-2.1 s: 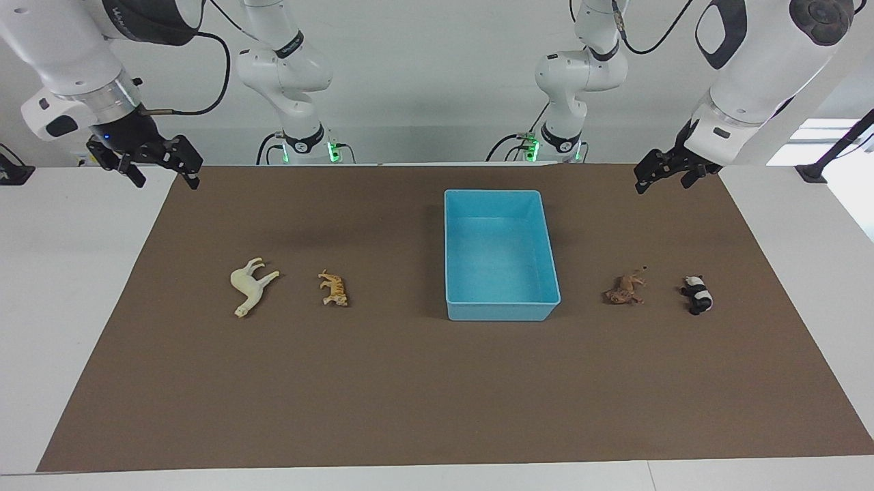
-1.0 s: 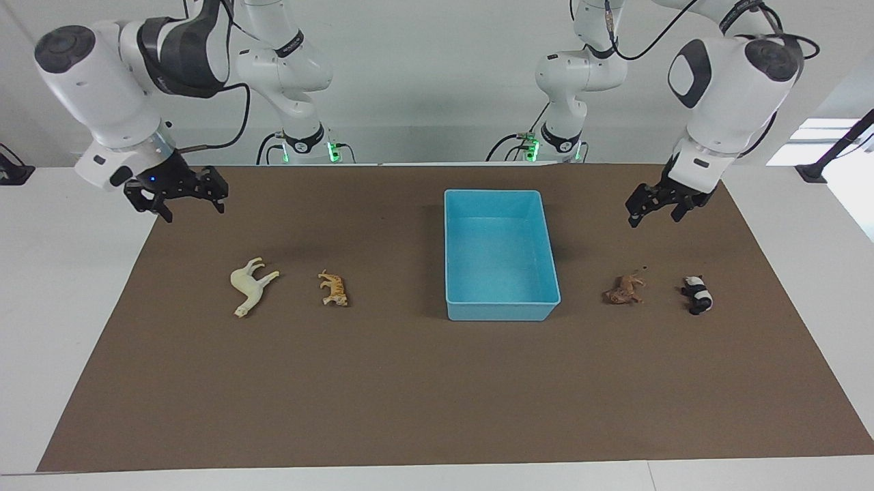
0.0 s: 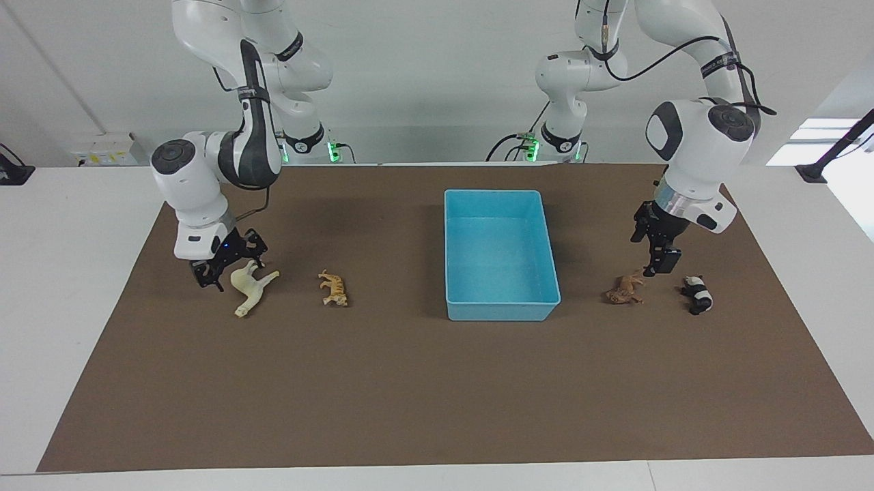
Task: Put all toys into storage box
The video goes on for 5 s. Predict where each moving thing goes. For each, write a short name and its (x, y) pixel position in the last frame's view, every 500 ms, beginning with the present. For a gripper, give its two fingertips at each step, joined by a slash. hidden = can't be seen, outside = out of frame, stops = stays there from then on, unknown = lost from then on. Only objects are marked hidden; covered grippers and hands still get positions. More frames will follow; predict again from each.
cream toy horse: (251, 285) (251, 285) (252, 286) (252, 287) (249, 282) (232, 259) (225, 241) (264, 234) (375, 231) (481, 247) (486, 257)
brown toy lion: (625, 289) (625, 289) (625, 289) (624, 289) (616, 284) (578, 260) (537, 249) (499, 267) stops
robot's left gripper: (649, 274)/(637, 243) (650, 303)/(620, 276) (640, 311)/(612, 283) (626, 309)/(604, 285) (619, 304)/(608, 292) (588, 273)/(579, 258) (498, 258)/(492, 243) (527, 258)/(512, 226) (655, 248)/(624, 218) (708, 250)/(699, 218) (708, 251)/(736, 234)
robot's right gripper: (222, 289)/(258, 268) (228, 292)/(262, 271) (233, 292)/(262, 274) (243, 289)/(258, 280) (226, 289)/(243, 281) (203, 255)/(224, 247) (225, 236)/(246, 230) (237, 235)/(258, 230) (382, 218)/(401, 215) (479, 247)/(495, 244) (464, 247)/(497, 246)

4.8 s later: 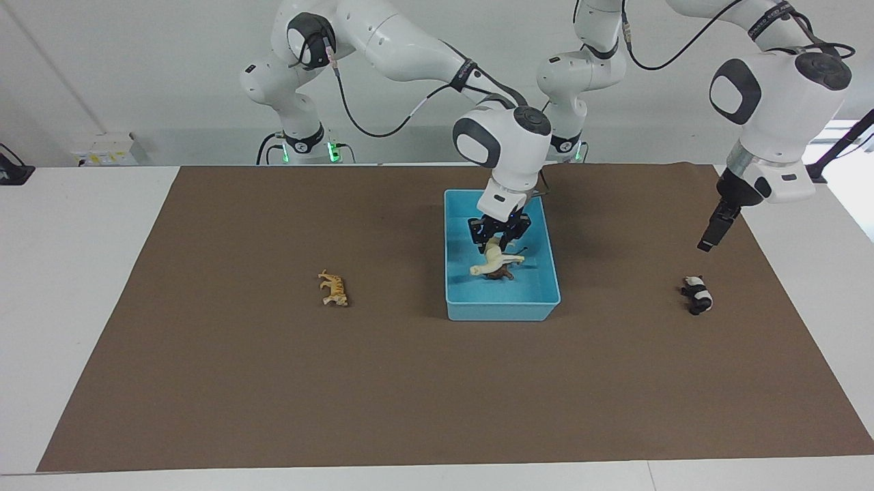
cream toy horse: (494, 259) (475, 254) stops
orange toy tiger: (335, 289) (335, 289) (335, 289) (335, 289) (335, 289) (334, 290) (331, 286) (340, 272) (381, 245) (496, 216) (510, 240)
black and white toy panda: (698, 295) (698, 295) (698, 295) (698, 295) (698, 295) (685, 292) (598, 270) (538, 265) (529, 276) stops
robot's left gripper: (707, 248)/(724, 223) (701, 264)/(740, 259) (685, 285)/(722, 283) (680, 288)/(717, 287) (681, 292)/(709, 291) (690, 289)/(711, 287) (600, 259)/(619, 250) (509, 259)/(533, 244) (565, 238)/(597, 222) (636, 195)/(675, 192) (648, 208)/(689, 206)
robot's right gripper: (477, 251)/(499, 249) (417, 251)/(460, 253) (328, 287)/(371, 283) (309, 293)/(348, 286) (314, 296)/(352, 288) (327, 298)/(344, 295) (329, 297)/(342, 294) (326, 271)/(341, 268) (396, 239)/(412, 236) (494, 222)/(508, 220) (489, 236)/(520, 232)

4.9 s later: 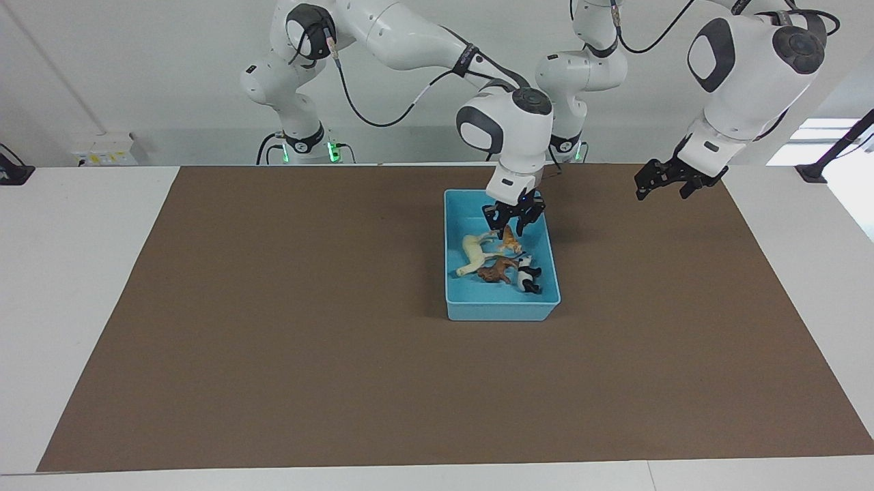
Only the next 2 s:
robot's right gripper: (492, 237)/(519, 233) (408, 242)/(454, 242) (270, 264)/(321, 266) (154, 210)/(207, 212) (159, 184)/(208, 186)

